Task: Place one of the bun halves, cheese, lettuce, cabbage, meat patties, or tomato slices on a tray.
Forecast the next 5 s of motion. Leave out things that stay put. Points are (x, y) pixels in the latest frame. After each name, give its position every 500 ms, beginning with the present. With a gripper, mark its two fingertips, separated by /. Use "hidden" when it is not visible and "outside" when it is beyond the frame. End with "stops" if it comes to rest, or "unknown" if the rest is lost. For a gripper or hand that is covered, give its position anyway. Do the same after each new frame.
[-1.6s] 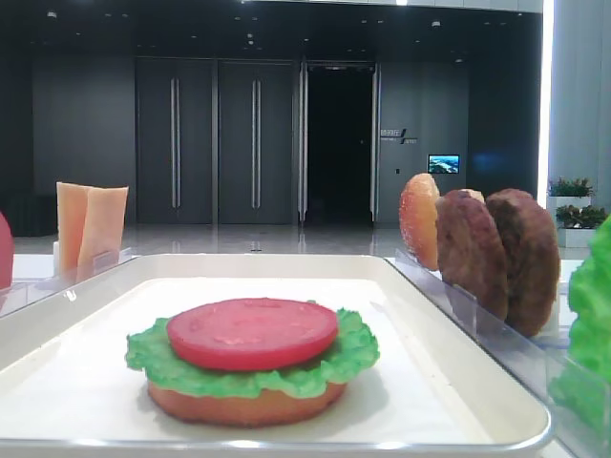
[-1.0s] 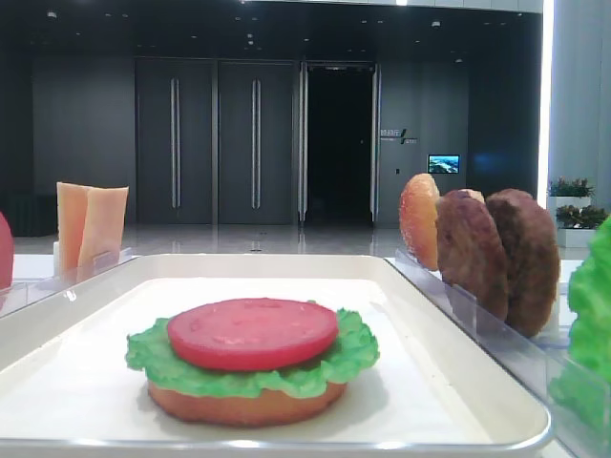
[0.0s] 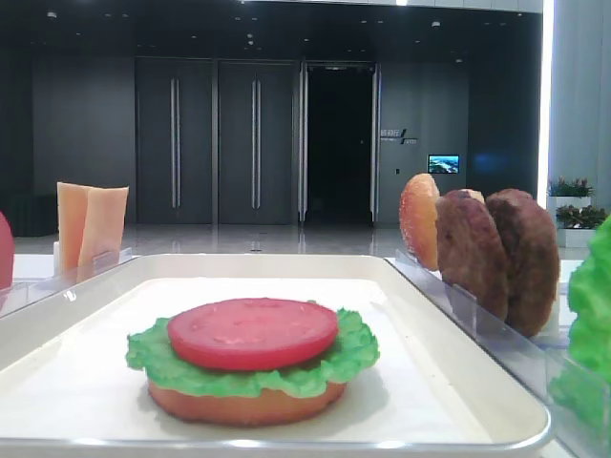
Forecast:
robot's right gripper: outside outside outside outside (539, 76)/(607, 88) (450, 79)/(527, 95) (416, 148)/(496, 162) (401, 189)/(481, 202) (390, 199)/(470, 214) (383, 198)/(462, 213) (394, 206)/(472, 215)

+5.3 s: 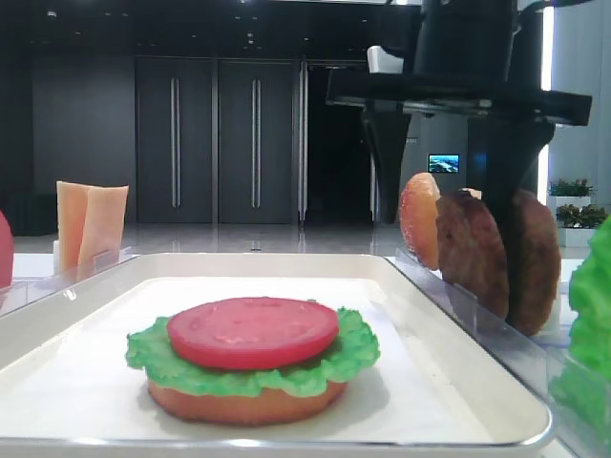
brown meat patty: (472, 261) (472, 266) (480, 264) (469, 224) (427, 159) (342, 112) (252, 131) (185, 168) (197, 216) (209, 242) (216, 257)
robot's right gripper: (392, 241)/(472, 249) (421, 254)/(461, 256) (455, 254)/(475, 254) (463, 213)/(482, 213) (412, 141)/(432, 143) (322, 91)/(342, 97) (255, 116)/(277, 127) (176, 141)/(199, 159) (203, 190)/(224, 205) (217, 228)/(238, 243) (217, 230)/(238, 245)

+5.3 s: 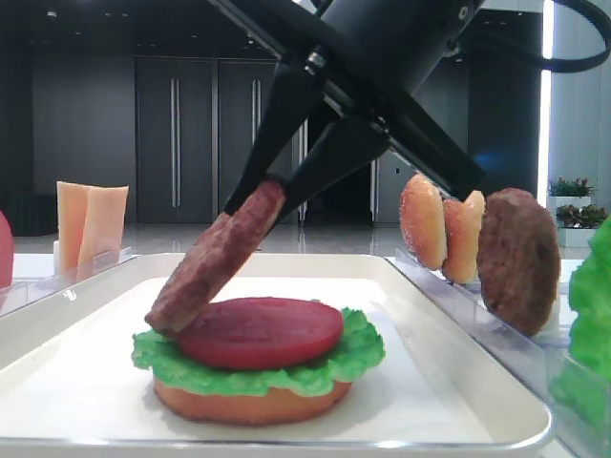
brown meat patty: (216, 258) (221, 269) (236, 292) (246, 309) stops
robot's right gripper: (216, 230)/(238, 246) (200, 220)/(260, 261) (228, 215)/(303, 256) (302, 172)/(373, 195) (406, 113)/(474, 126) (542, 127)/(606, 132) outside outside outside outside outside

